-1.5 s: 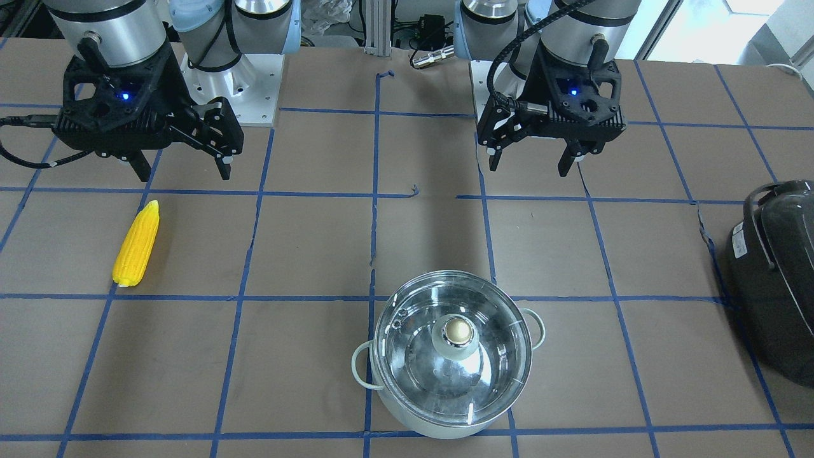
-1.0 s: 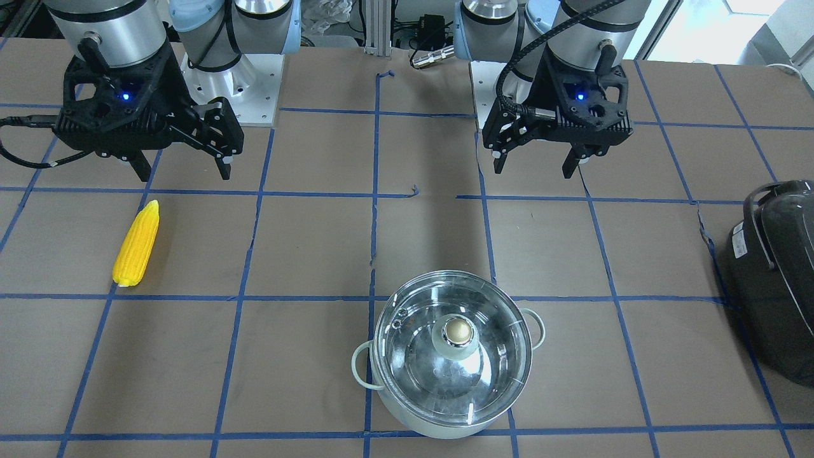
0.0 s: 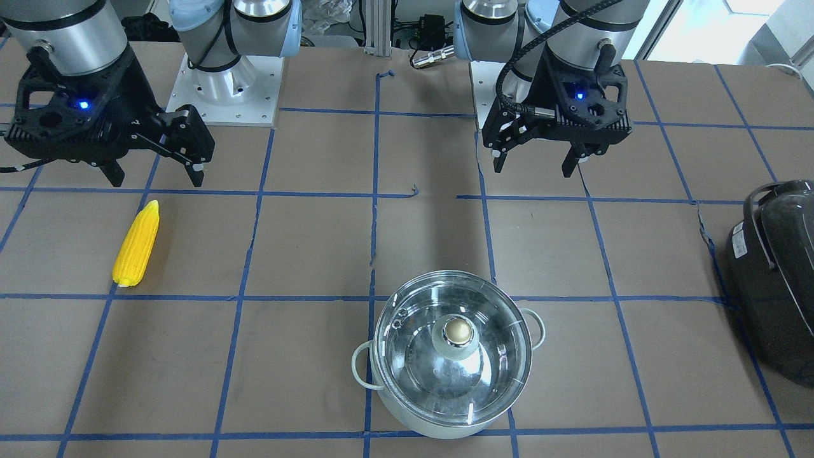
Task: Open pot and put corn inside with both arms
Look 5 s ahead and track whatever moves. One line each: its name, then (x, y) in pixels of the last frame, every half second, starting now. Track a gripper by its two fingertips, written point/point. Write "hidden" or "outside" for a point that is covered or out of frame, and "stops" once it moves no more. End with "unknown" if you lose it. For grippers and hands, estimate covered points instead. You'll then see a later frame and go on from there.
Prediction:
glass pot lid with knob: (453, 347) (453, 347) (453, 347) (453, 347) (453, 347) (453, 347) (453, 347) (462, 349) (479, 352) (515, 347) (564, 337)
robot's left gripper: (561, 173)/(499, 170) (561, 173)/(499, 169) (566, 169)/(503, 167) (561, 196)/(500, 195) (550, 273)/(487, 275) (505, 326)/(444, 328) (494, 338)/(435, 339) (478, 340)/(442, 341) (483, 340)/(450, 341) (563, 328)/(529, 327) (647, 314)/(615, 309)
robot's right gripper: (197, 183)/(124, 183) (188, 186)/(115, 184) (176, 190)/(105, 186) (146, 207)/(84, 201) (132, 232)/(76, 227) (144, 253)/(95, 248) (154, 259)/(109, 254) (159, 255)/(115, 250) (168, 246)/(125, 240) (157, 250)/(121, 245) (147, 251)/(124, 247)

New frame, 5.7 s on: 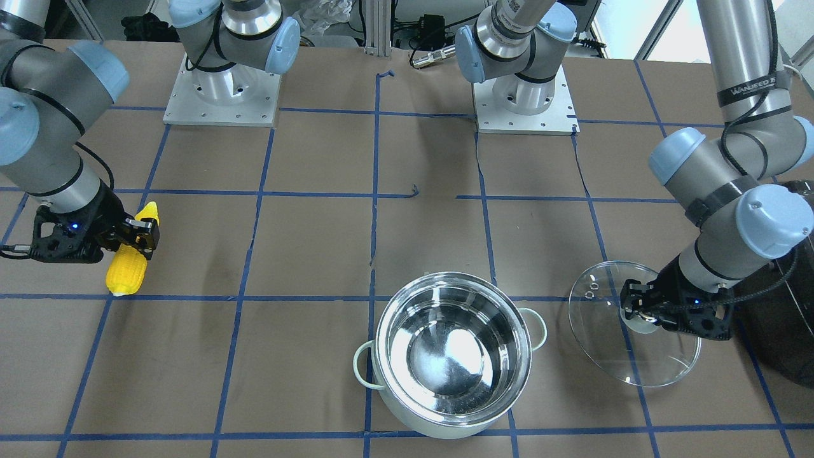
yellow corn cob: (131, 251) (246, 282) (362, 312) (430, 331) (447, 338) (454, 344) (453, 350) (451, 356) stops
glass pot lid with knob: (635, 323) (629, 320) (622, 317) stops
robot's left gripper: (653, 319)/(627, 314) (639, 310)/(614, 305) (668, 307)/(617, 298) (665, 242)/(605, 236) (616, 188)/(553, 189) (599, 174)/(537, 176) stops
robot's right gripper: (152, 256)/(133, 256) (229, 282)/(206, 286) (371, 306)/(349, 307) (451, 328)/(429, 328) (464, 333)/(441, 332) (477, 332)/(426, 330) (474, 325)/(416, 325) (385, 281)/(319, 286) (250, 177)/(178, 189) (235, 161)/(165, 172) (208, 171)/(137, 180)

